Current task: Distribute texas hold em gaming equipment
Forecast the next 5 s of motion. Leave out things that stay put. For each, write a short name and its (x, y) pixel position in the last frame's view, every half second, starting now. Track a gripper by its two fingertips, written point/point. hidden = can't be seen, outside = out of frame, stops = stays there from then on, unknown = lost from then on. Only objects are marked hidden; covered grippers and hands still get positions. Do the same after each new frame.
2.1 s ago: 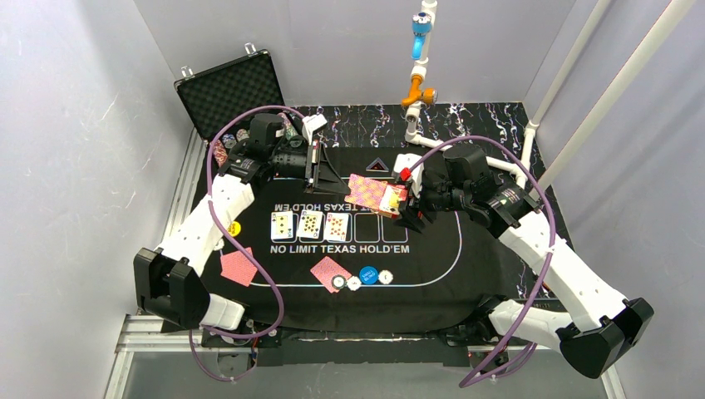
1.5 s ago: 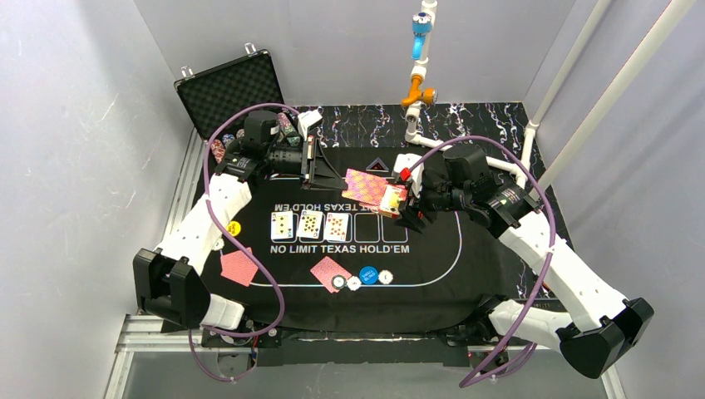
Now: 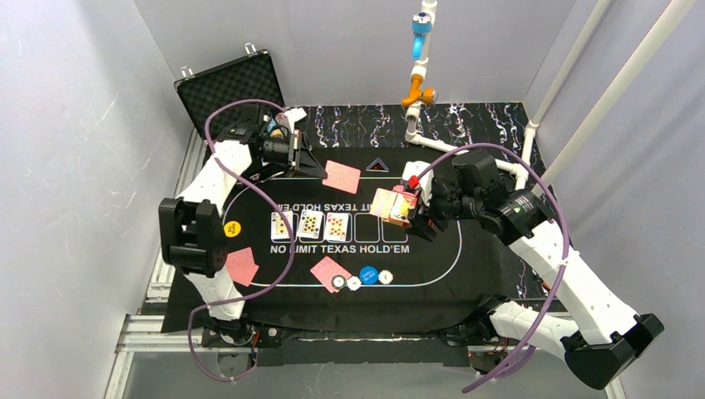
red-backed playing card: (342, 176) (351, 216) (359, 233) (365, 232) stops
red-backed playing card: (388, 204) (390, 203) (393, 201) (397, 197) (396, 194) (393, 193) (391, 193) (378, 185) (357, 172) (368, 204) (383, 235)
left gripper: (327, 177)/(326, 173) (339, 211)/(342, 207) (348, 224)/(356, 218) (355, 220)/(368, 210) (350, 195)/(359, 187) (353, 181)/(355, 176) (372, 194)/(373, 189) (368, 191)/(369, 186) (346, 176)/(347, 171) (358, 204)/(361, 200) (375, 231)/(379, 227)

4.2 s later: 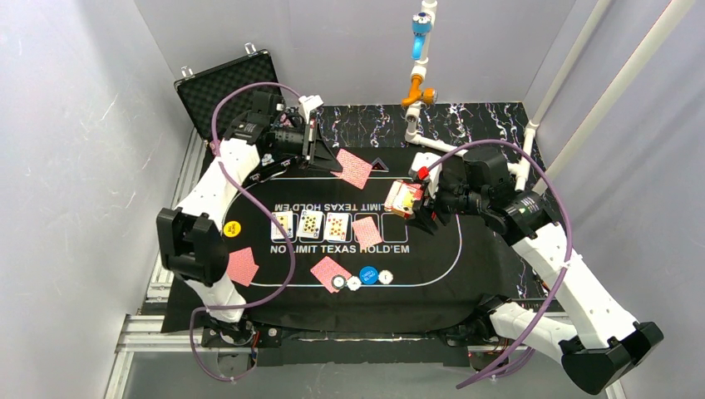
red-backed playing card: (352, 169) (375, 220) (386, 237) (392, 239) stops
left gripper: (340, 172)/(342, 168) (365, 218)/(369, 214) (377, 232)/(381, 228) (384, 233)/(388, 229) (389, 232)/(394, 228) (377, 207)/(389, 203) (361, 188)/(373, 188) (368, 202)/(384, 197) (370, 198)/(383, 197) (367, 185)/(377, 181) (377, 190)/(385, 182)

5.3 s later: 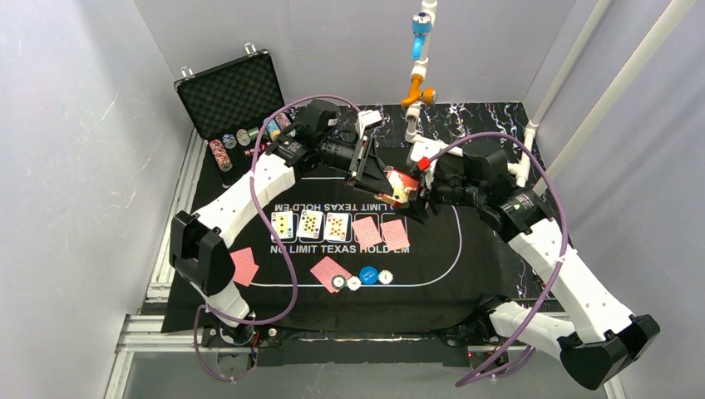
red and yellow card box: (401, 188) (397, 190) (392, 193) (389, 196) (397, 200) (413, 206) (455, 216) (463, 227) (459, 234) (457, 240) (456, 244)
left gripper: (388, 197)/(394, 190) (386, 199)/(392, 193) (382, 201)/(388, 196) (381, 201)/(387, 196) (366, 187)/(370, 181) (339, 163)/(340, 157) (331, 170)/(332, 165) (316, 174)/(317, 169) (312, 178)/(313, 174) (308, 179)/(309, 175) (304, 178)/(305, 174)
right gripper: (397, 209)/(411, 179) (395, 210)/(408, 180) (392, 211)/(403, 182) (388, 211)/(400, 184) (394, 212)/(407, 189) (409, 214)/(424, 196) (449, 222)/(462, 207) (457, 233)/(469, 218) (452, 240)/(464, 224) stops

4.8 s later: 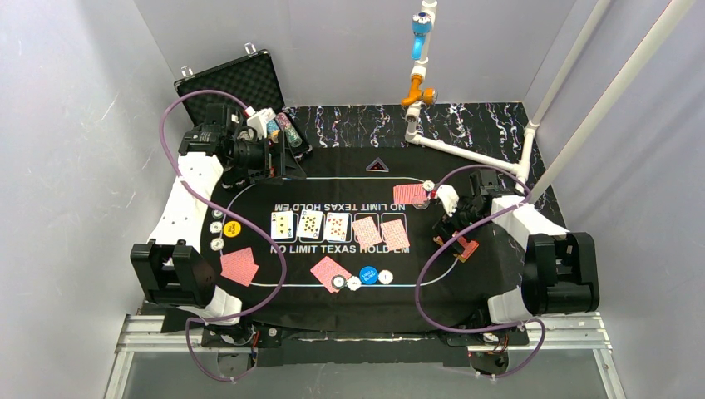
black triangular marker: (377, 165) (377, 165) (377, 165) (377, 165) (377, 166) (377, 167) (377, 169) (383, 170) (404, 197) (418, 217) (418, 219)
right gripper: (448, 247)/(462, 233) (448, 236)/(467, 224) (449, 212)/(466, 201) (412, 189)/(426, 186) (390, 175)/(405, 175) (378, 172)/(393, 172) (371, 172)/(384, 172) (378, 172)/(392, 172) (399, 197)/(412, 199) (414, 215)/(426, 219) (413, 217)/(425, 221)

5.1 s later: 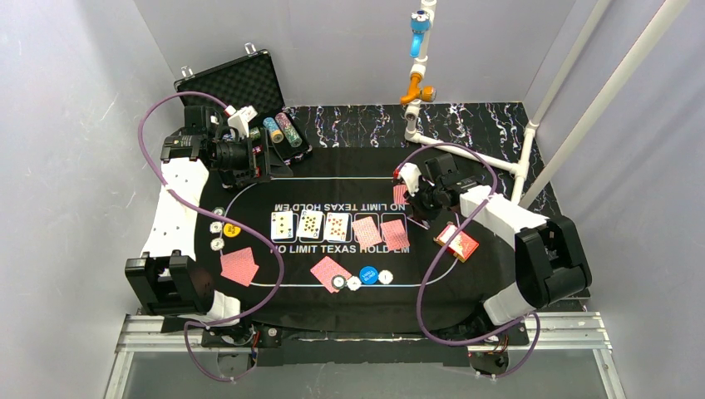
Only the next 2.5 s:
left gripper: (293, 177)/(294, 173) (292, 177)/(293, 173) (292, 177)/(293, 173) (292, 180)/(293, 175) (284, 188)/(285, 183) (266, 227)/(271, 221)
right gripper: (413, 217)/(425, 222) (413, 217)/(425, 222) (410, 218)/(426, 225) (406, 208)/(422, 214) (416, 195)/(430, 206) (434, 217)/(448, 228)

